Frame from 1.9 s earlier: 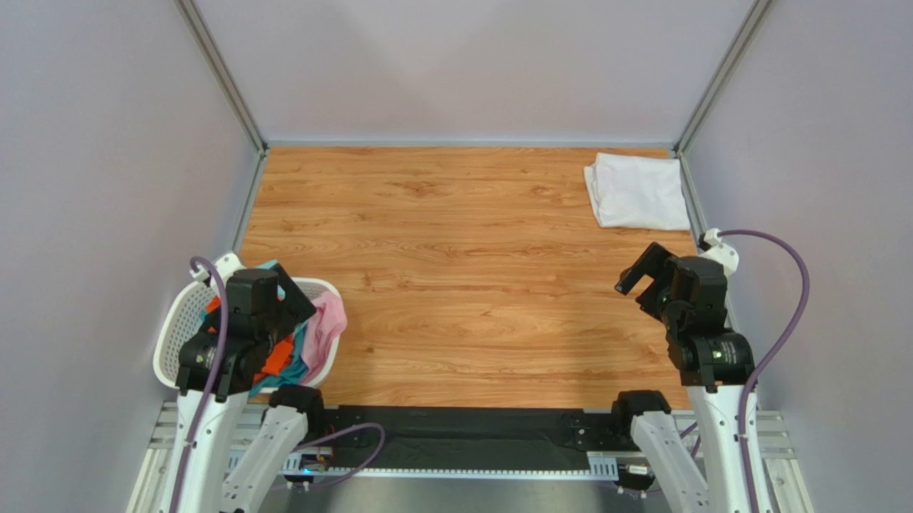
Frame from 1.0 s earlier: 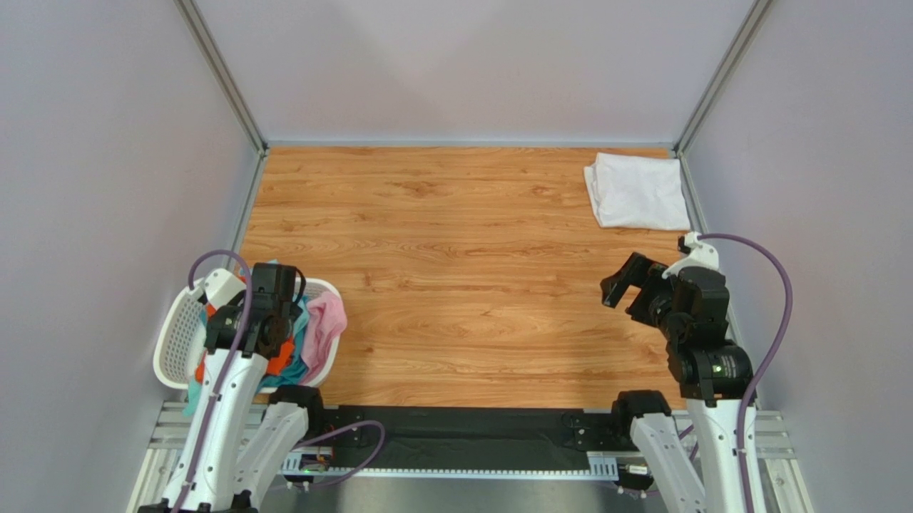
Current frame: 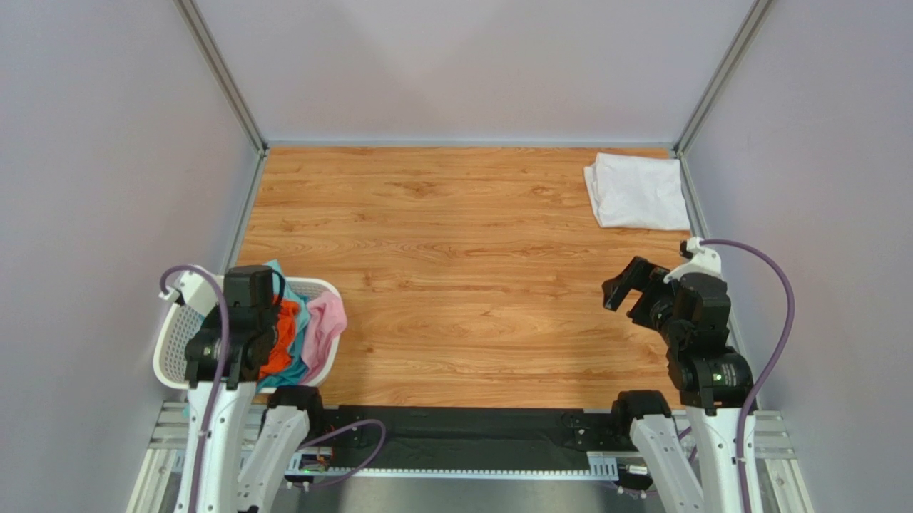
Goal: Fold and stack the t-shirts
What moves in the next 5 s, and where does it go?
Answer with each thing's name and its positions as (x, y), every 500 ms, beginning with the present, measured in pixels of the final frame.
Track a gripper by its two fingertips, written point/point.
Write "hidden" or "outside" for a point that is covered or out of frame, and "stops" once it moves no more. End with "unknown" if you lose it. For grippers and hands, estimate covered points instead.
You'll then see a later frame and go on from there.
orange t-shirt: (260, 333) (298, 307) (412, 273) (516, 272) (468, 311) (468, 311) (468, 311) (466, 307) (483, 294) (499, 330) (496, 308)
robot's left gripper: (256, 315)/(256, 315) (313, 238)/(313, 238) (448, 193)/(448, 193) (450, 232)/(450, 232) (374, 316)/(374, 316) (369, 321)/(369, 321) (370, 323)/(370, 323) (366, 301)/(366, 301) (307, 268)/(307, 268) (322, 270)/(322, 270) (372, 258)/(389, 252)
robot's right gripper: (606, 283)/(648, 298) (607, 283)/(649, 298) (608, 284)/(650, 299) (613, 284)/(655, 300) (576, 294)/(614, 307) (554, 289)/(588, 307) (560, 290)/(562, 291) (575, 254)/(575, 254) (664, 226)/(664, 226) (697, 246)/(697, 246) (619, 262)/(624, 264)

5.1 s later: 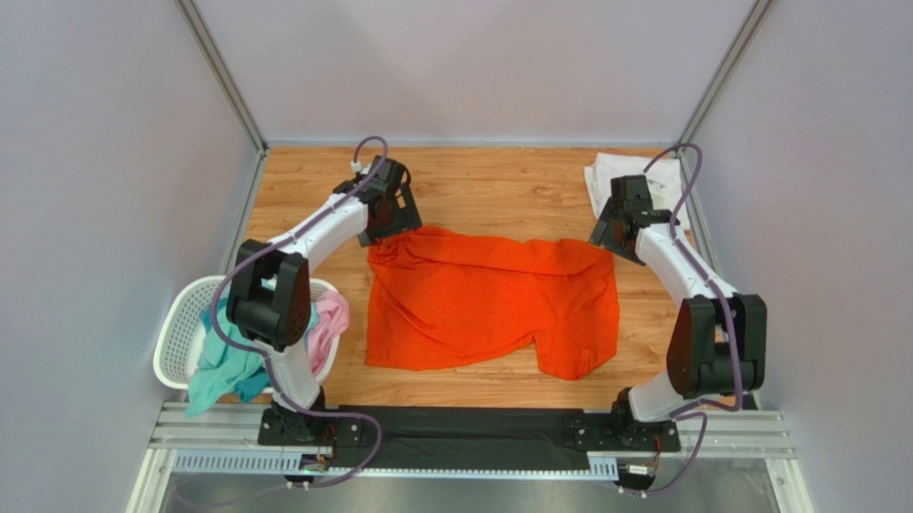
robot's left gripper: (378, 241)/(413, 229) (368, 288)/(405, 277) (364, 366)/(399, 354) (363, 365)/(388, 353) (374, 362)/(374, 362) (372, 347)/(372, 347) (366, 346)/(366, 346) (366, 347)/(366, 347) (365, 347)/(365, 347) (364, 346)/(364, 346) (365, 339)/(365, 339)
robot's right gripper: (603, 243)/(633, 256) (613, 256)/(651, 280) (597, 297)/(630, 320) (590, 301)/(624, 324) (591, 301)/(624, 324) (588, 324)/(620, 347) (582, 346)/(608, 358) (577, 346)/(594, 354) (585, 351)/(596, 357) (587, 358)/(595, 363) (591, 353)/(591, 353)

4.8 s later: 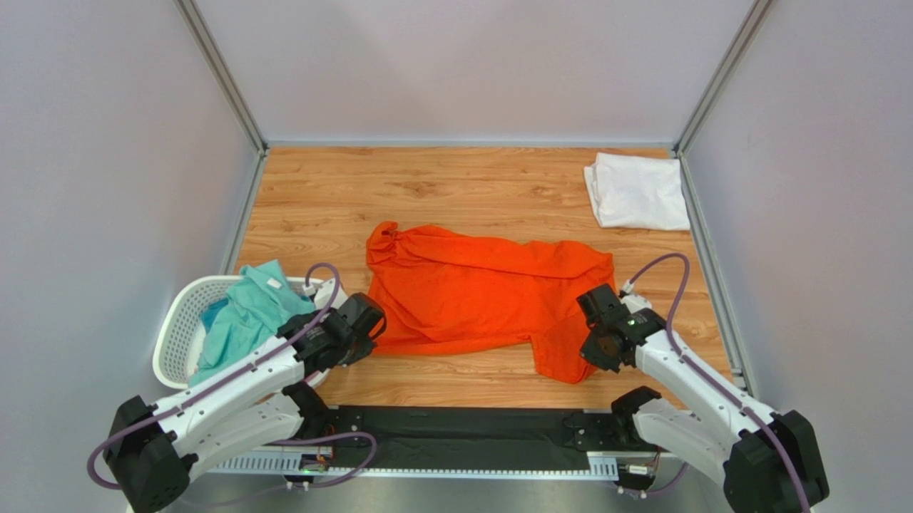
orange t-shirt: (494, 294) (491, 282) (494, 278) (509, 308) (494, 315) (487, 321) (485, 320) (486, 311) (484, 302) stops
robot's left gripper: (364, 346)/(364, 346) (369, 288)/(369, 288) (317, 215)/(317, 215) (246, 218)/(246, 218) (298, 180)/(298, 180) (376, 213)/(376, 213) (382, 204)/(382, 204) (376, 195)/(376, 195) (374, 191)/(374, 191) (347, 204)/(381, 193) (362, 269)/(399, 258)
robot's right gripper: (591, 360)/(591, 360) (607, 293)/(607, 293) (710, 215)/(710, 215) (841, 199)/(841, 199) (739, 153)/(739, 153) (608, 192)/(608, 192) (578, 193)/(578, 193) (591, 176)/(591, 176) (572, 170)/(572, 170) (531, 178)/(565, 185) (524, 203)/(549, 210)

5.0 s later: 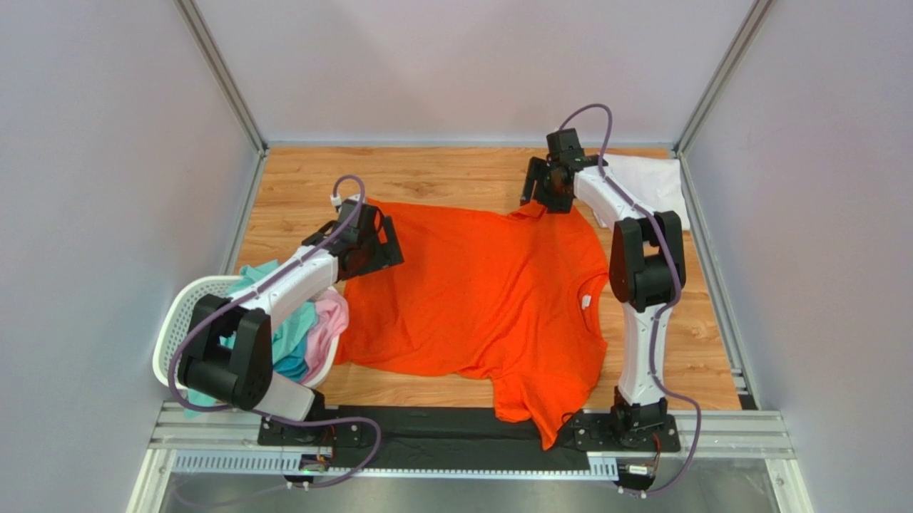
orange t-shirt: (482, 299) (482, 299) (482, 299) (482, 296) (482, 296) (482, 295) (484, 292) (488, 268) (489, 259) stops
robot's left gripper: (362, 269)/(399, 258) (366, 279)/(401, 268) (361, 288)/(397, 277) (358, 290)/(393, 279) (358, 290)/(394, 279) (364, 285)/(399, 273) (366, 280)/(401, 268) (373, 262)/(407, 250) (370, 241)/(407, 229) (372, 323)/(411, 313) (366, 350)/(398, 332)
robot's right gripper: (524, 203)/(549, 210) (527, 210)/(537, 213) (527, 200)/(527, 201) (507, 186)/(514, 190) (500, 183)/(531, 194) (532, 244)/(569, 254) (541, 240)/(577, 249) (544, 211)/(578, 219) (541, 207)/(577, 214) (558, 262)/(601, 274) (556, 296)/(596, 309)

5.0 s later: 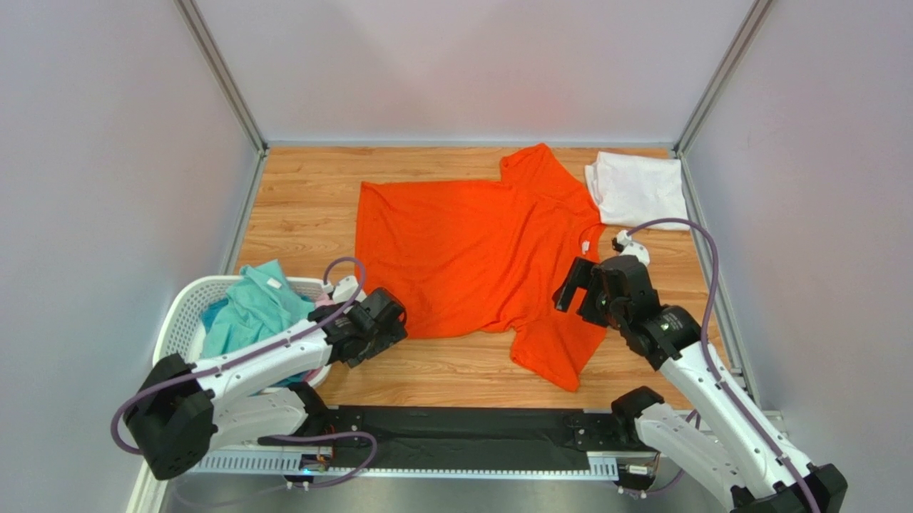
robot's left gripper: (366, 351)/(398, 332) (365, 347)/(390, 327) (362, 342)/(381, 325) (359, 341)/(371, 331) (362, 336)/(366, 332) (363, 334)/(363, 334) (363, 333)/(363, 333) (364, 335)/(364, 335) (364, 333)/(364, 333) (367, 320)/(367, 320) (366, 302)/(366, 302)
robot's right gripper: (556, 296)/(595, 308) (552, 298)/(592, 309) (549, 300)/(590, 309) (549, 301)/(589, 309) (547, 306)/(586, 313) (548, 322)/(587, 328) (534, 374)/(572, 377) (541, 385)/(568, 386) (558, 383)/(558, 383) (560, 343)/(560, 343) (577, 296)/(577, 296)

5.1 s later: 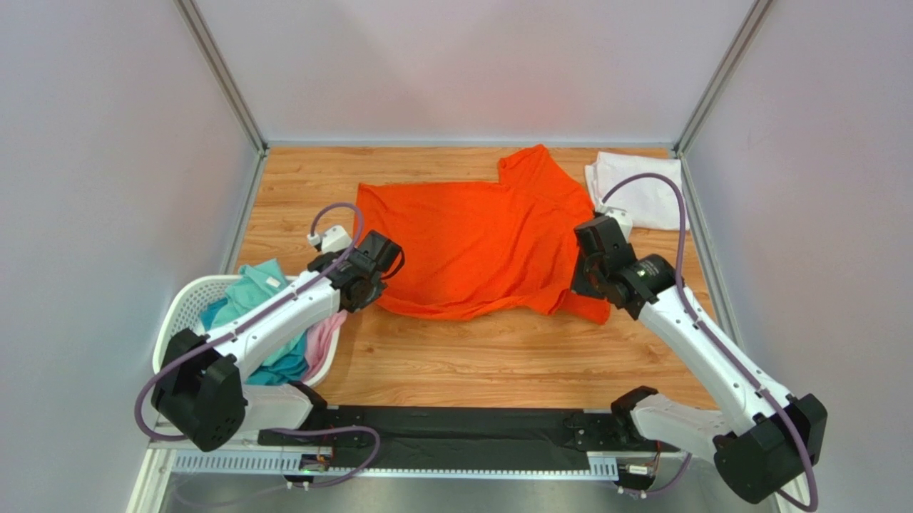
robot's left gripper: (365, 293)/(365, 293) (364, 270)/(364, 270) (365, 261)/(365, 261) (362, 261)/(369, 256) (355, 261)/(388, 240) (356, 295)/(392, 279) (354, 292)/(390, 278) (356, 295)/(393, 282) (383, 285)/(418, 273) (395, 280)/(429, 267) (401, 306)/(435, 294)
robot's right gripper: (580, 283)/(580, 283) (582, 251)/(582, 251) (577, 235)/(577, 235) (563, 212)/(565, 212) (538, 229)/(575, 231) (511, 254)/(544, 259) (496, 235)/(529, 238) (489, 216)/(522, 219) (531, 240)/(570, 243) (540, 266)/(577, 270) (554, 294)/(593, 303)

